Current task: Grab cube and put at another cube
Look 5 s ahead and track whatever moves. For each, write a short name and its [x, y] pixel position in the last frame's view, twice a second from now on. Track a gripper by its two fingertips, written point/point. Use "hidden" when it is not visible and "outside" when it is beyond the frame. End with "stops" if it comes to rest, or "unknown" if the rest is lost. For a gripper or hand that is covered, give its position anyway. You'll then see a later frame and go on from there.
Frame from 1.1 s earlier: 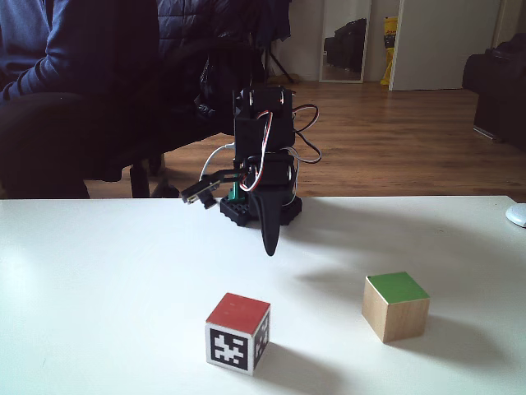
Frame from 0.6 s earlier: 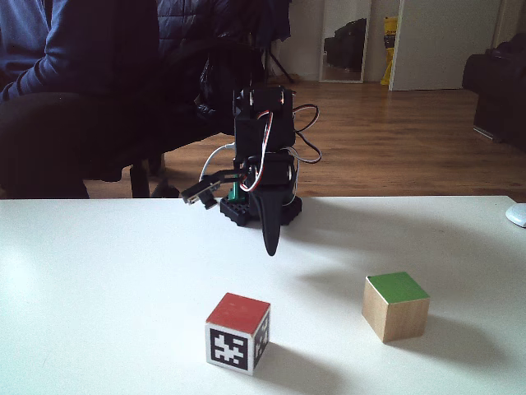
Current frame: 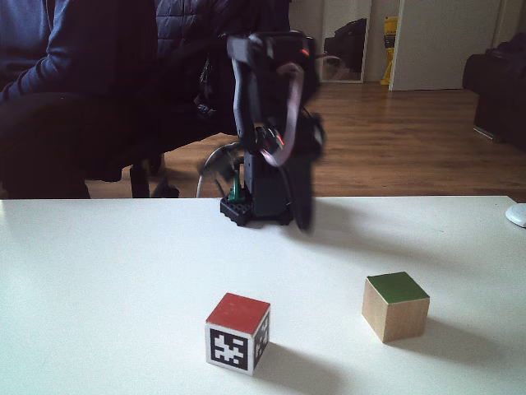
wooden cube with green top: [395, 307] [395, 307] [395, 307] [395, 307] [375, 269] [349, 221] [260, 233] [246, 259] [234, 268] [235, 278] [236, 286]
gripper: [319, 241]/[325, 247] [364, 243]/[388, 259] [386, 250]/[422, 276] [386, 277]/[424, 317] [394, 292]/[413, 313] [347, 225]/[357, 228] [270, 246]/[266, 253] [255, 264]/[249, 275] [252, 271]/[246, 284] [253, 280]/[248, 298] [259, 269]/[252, 295]

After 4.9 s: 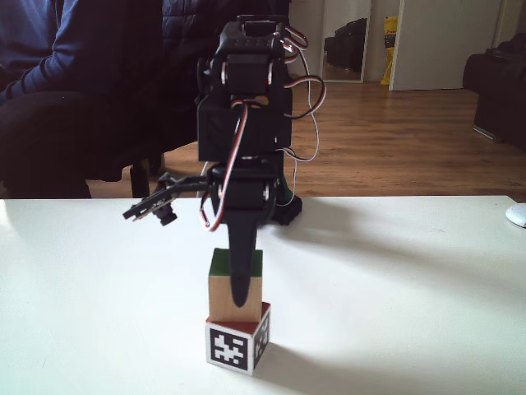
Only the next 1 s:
gripper: [259, 278]/[253, 308] [294, 164]/[297, 139] [262, 247]/[262, 247]

